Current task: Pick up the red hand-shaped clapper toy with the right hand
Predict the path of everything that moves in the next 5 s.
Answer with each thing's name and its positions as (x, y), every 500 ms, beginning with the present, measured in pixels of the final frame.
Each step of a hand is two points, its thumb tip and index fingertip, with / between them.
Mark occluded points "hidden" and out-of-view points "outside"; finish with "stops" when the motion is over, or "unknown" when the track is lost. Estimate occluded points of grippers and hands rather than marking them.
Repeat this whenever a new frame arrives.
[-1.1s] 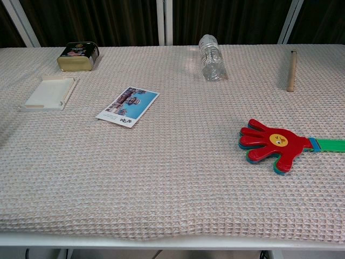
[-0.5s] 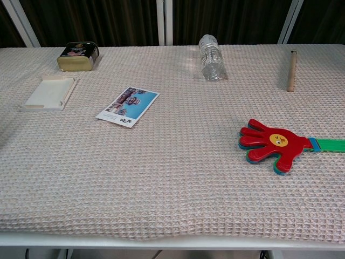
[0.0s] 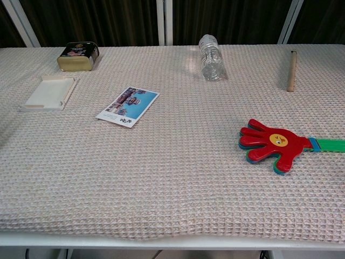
red hand-shaped clapper toy: (296, 145) (296, 145) (296, 145) (297, 145) (298, 141) (294, 115) (315, 63) hidden hidden (326, 54) (333, 5)
right robot hand: outside (322, 156)/(292, 104) (306, 154)/(286, 124) (305, 151)/(292, 133) (307, 145)/(297, 130) (303, 117)/(298, 103) (321, 73)/(322, 56) outside outside (335, 63)/(330, 50) outside

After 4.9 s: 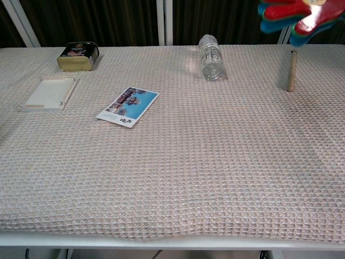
red hand-shaped clapper toy: (333, 5) hidden hidden (325, 63) hidden hidden (330, 40) (302, 70) (235, 86) (216, 119) (216, 128)
right robot hand: outside outside outside (336, 64)/(328, 51) outside outside outside (309, 73)/(306, 60) (242, 90)/(241, 77) (245, 108)/(238, 72) (277, 97)/(268, 25)

